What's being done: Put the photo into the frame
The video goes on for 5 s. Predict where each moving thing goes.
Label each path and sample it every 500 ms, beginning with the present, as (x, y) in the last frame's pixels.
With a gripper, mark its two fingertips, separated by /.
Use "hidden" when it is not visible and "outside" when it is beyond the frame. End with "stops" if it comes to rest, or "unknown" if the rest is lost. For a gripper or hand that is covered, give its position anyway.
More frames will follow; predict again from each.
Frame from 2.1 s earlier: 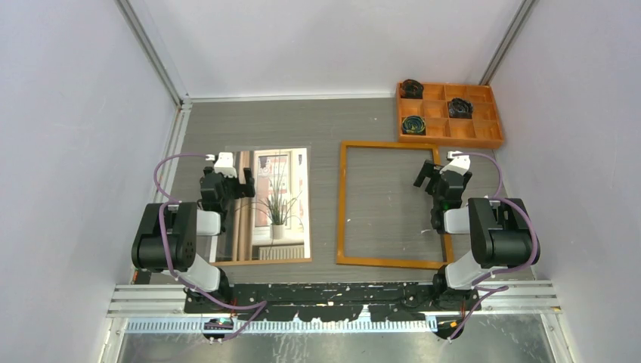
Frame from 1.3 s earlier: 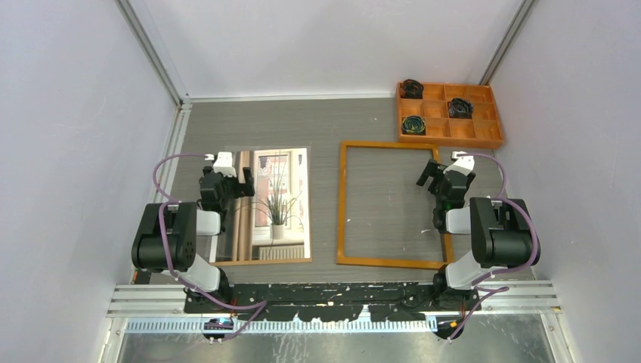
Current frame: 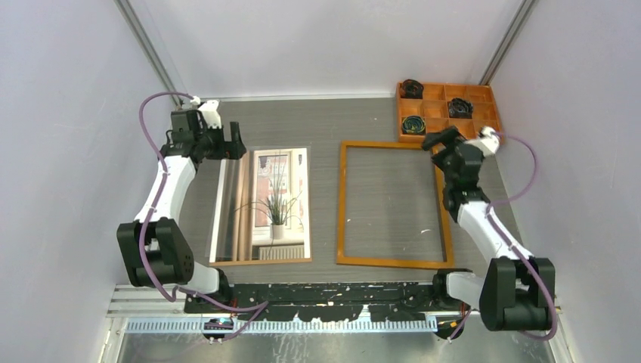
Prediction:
wooden picture frame: (392, 204) (392, 204) (392, 204) (387, 205) (369, 204) (338, 194) (324, 181) (319, 164) (333, 168) (341, 172) (338, 172)
robot's left gripper: (218, 148)/(245, 149) (219, 158)/(245, 158) (221, 161)/(246, 160) (223, 163)/(248, 163) (226, 167)/(250, 167) (232, 173)/(255, 173) (242, 177)/(264, 177) (249, 166)/(272, 167) (286, 150)/(307, 156) (296, 153)/(317, 158) (295, 155)/(316, 159)
robot's right gripper: (427, 135)/(446, 153) (361, 134)/(388, 146) (327, 182)/(354, 183) (330, 190)/(347, 192) (326, 193)/(331, 194) (293, 165)/(299, 167) (271, 147)/(276, 150) (299, 117)/(301, 122) (315, 122)/(317, 127) (313, 132)/(319, 138) (305, 131)/(309, 136)

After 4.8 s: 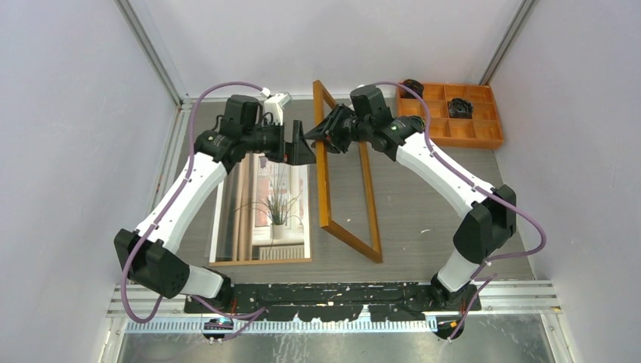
wooden picture frame: (347, 174) (320, 165) (303, 163) (312, 166) (331, 174) (330, 190) (339, 199) (354, 197) (361, 195) (351, 199) (349, 200)
photo of a potted plant: (261, 205) (261, 205) (261, 205) (261, 205) (261, 205) (258, 205) (256, 206) (255, 206) (255, 206) (249, 207) (247, 207)
clear plastic sheet: (263, 204) (263, 204) (263, 204) (263, 204) (263, 204) (259, 204) (257, 204) (255, 204) (255, 204) (249, 204) (247, 204)
robot's left gripper: (297, 154)/(318, 159) (257, 142)/(280, 142) (246, 159)/(268, 157) (273, 176)/(297, 180) (267, 180)/(291, 187) (258, 182)/(281, 193) (256, 167)/(281, 178) (251, 169)/(275, 181) (248, 176)/(272, 189) (247, 175)/(270, 188) (241, 175)/(265, 187)
robot's right gripper: (306, 139)/(311, 145) (296, 116)/(300, 121) (277, 101)/(277, 108) (299, 113)/(298, 118) (334, 131)/(337, 140) (352, 165)/(357, 169) (378, 178)/(385, 180) (399, 183)/(407, 184) (407, 182)/(414, 182) (397, 188)/(404, 188) (394, 187)/(402, 186)

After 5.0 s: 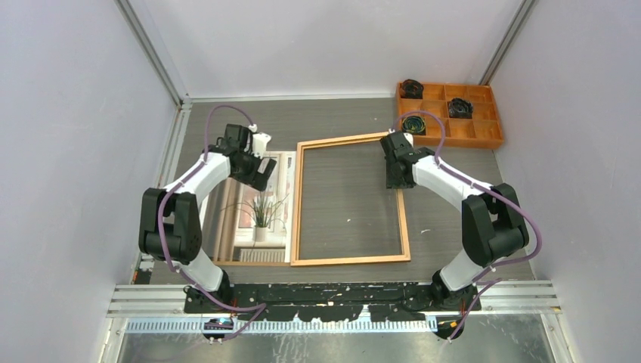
wooden picture frame: (349, 200) (349, 202) (349, 203) (349, 203) (349, 203) (355, 203) (359, 203) stops
robot's left gripper: (241, 176)/(264, 187) (229, 168)/(254, 175) (187, 173)/(214, 175) (184, 192)/(211, 194) (181, 191)/(208, 193) (176, 191)/(204, 192) (168, 191)/(196, 193) (166, 193)/(191, 194) (170, 188)/(195, 190) (173, 183)/(198, 186) (180, 178)/(205, 183)
robot's right gripper: (394, 186)/(402, 186) (381, 178)/(409, 180) (320, 146)/(348, 150) (271, 193)/(297, 190) (273, 192)/(294, 191) (278, 192)/(298, 192) (282, 188)/(302, 190) (264, 190)/(285, 195) (276, 174)/(297, 182) (276, 157)/(296, 165) (272, 150)/(291, 160)

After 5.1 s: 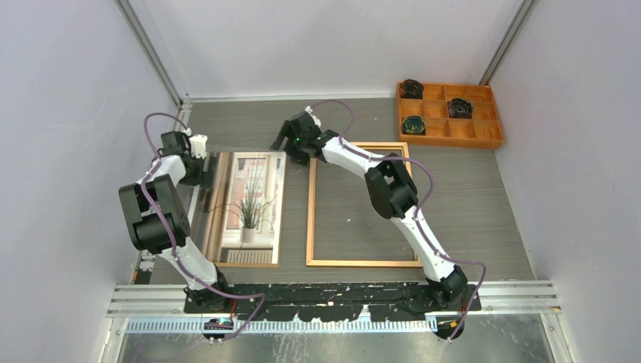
clear plastic sheet: (235, 204) (235, 204) (235, 204) (235, 204) (235, 204) (236, 204) (236, 204) (238, 202) (297, 191) (340, 199) (354, 208)
robot's left gripper: (184, 181)/(209, 185) (162, 181)/(187, 186) (155, 184)/(181, 189) (164, 181)/(190, 185) (170, 178)/(195, 184) (171, 177)/(195, 183) (171, 176)/(196, 183) (171, 176)/(196, 183) (170, 173)/(198, 181) (239, 164)/(260, 182) (248, 171)/(266, 191)
robot's right gripper: (271, 151)/(290, 161) (272, 154)/(290, 164) (271, 161)/(289, 171) (272, 161)/(289, 172) (272, 161)/(289, 172) (274, 164)/(286, 174) (269, 156)/(281, 167) (266, 162)/(271, 166) (296, 151)/(296, 151) (370, 164)/(371, 165) (376, 171)/(398, 186)

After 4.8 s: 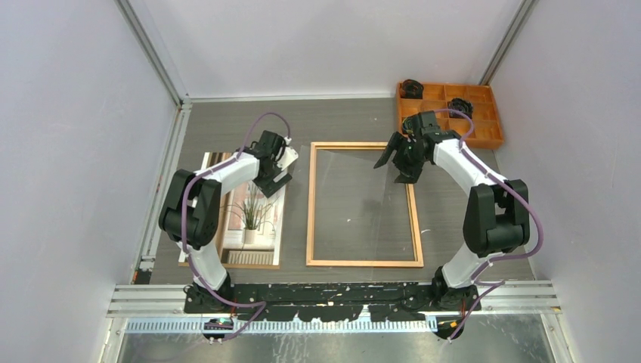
wooden picture frame: (362, 203) (362, 203) (362, 203) (362, 203) (362, 203) (362, 203) (362, 203) (362, 203) (362, 203) (362, 203) (347, 206)
clear plastic sheet: (355, 208) (353, 208) (349, 208) (345, 208) (342, 207) (340, 204) (339, 194) (361, 202) (363, 200) (363, 200) (349, 203)
robot's left gripper: (249, 171)/(266, 191) (248, 170)/(266, 191) (250, 170)/(267, 191) (250, 170)/(267, 191) (250, 171)/(267, 192) (250, 171)/(267, 192) (242, 156)/(263, 174) (269, 163)/(289, 183) (283, 175)/(303, 192) (298, 181)/(315, 196) (291, 185)/(303, 196)
robot's right gripper: (375, 168)/(394, 181) (379, 194)/(401, 212) (367, 219)/(387, 237) (353, 214)/(365, 231) (351, 206)/(357, 220) (349, 206)/(349, 210) (362, 180)/(363, 180) (391, 200)/(391, 200) (398, 192)/(398, 192) (398, 193)/(398, 194) (385, 201)/(386, 201)

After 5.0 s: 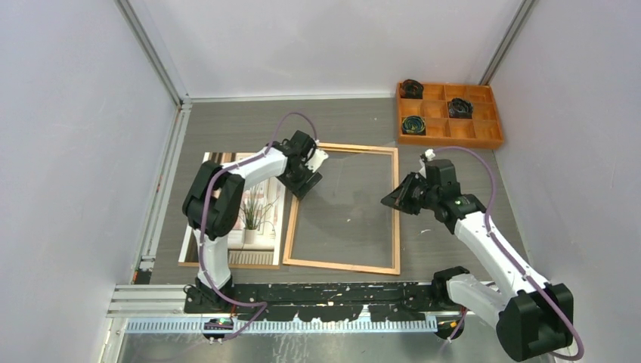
clear plastic sheet: (348, 204) (334, 198) (331, 189) (328, 180) (330, 184) (333, 176) (330, 179) (327, 190) (329, 194) (332, 198) (334, 200)
robot's left gripper: (288, 185)/(301, 197) (272, 174)/(291, 188) (226, 151)/(251, 157) (219, 162)/(244, 167) (221, 171)/(245, 175) (241, 181)/(264, 189) (227, 168)/(251, 173) stops
robot's right gripper: (383, 201)/(383, 201) (371, 192)/(371, 193) (354, 167)/(354, 167) (350, 155)/(350, 156) (363, 170)/(363, 170) (365, 160)/(365, 160) (360, 149)/(360, 150) (357, 173)/(357, 173) (360, 181)/(360, 181) (365, 188)/(366, 189) (370, 188)/(370, 188)

